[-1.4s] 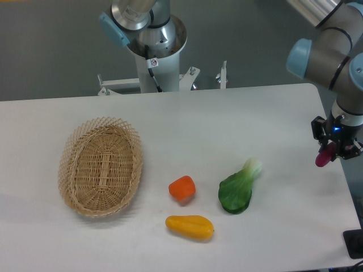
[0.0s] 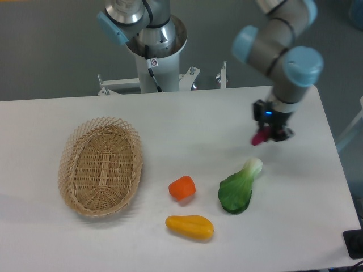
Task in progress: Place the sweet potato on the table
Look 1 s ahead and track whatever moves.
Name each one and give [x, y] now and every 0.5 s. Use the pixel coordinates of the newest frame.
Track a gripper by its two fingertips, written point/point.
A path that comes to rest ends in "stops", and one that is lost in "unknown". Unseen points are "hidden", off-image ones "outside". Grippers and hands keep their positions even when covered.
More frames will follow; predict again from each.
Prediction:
purple sweet potato: [261, 137] [214, 127] [206, 113]
robot gripper: [260, 130]/[274, 138] [215, 121]/[226, 131] [208, 108]/[224, 131]

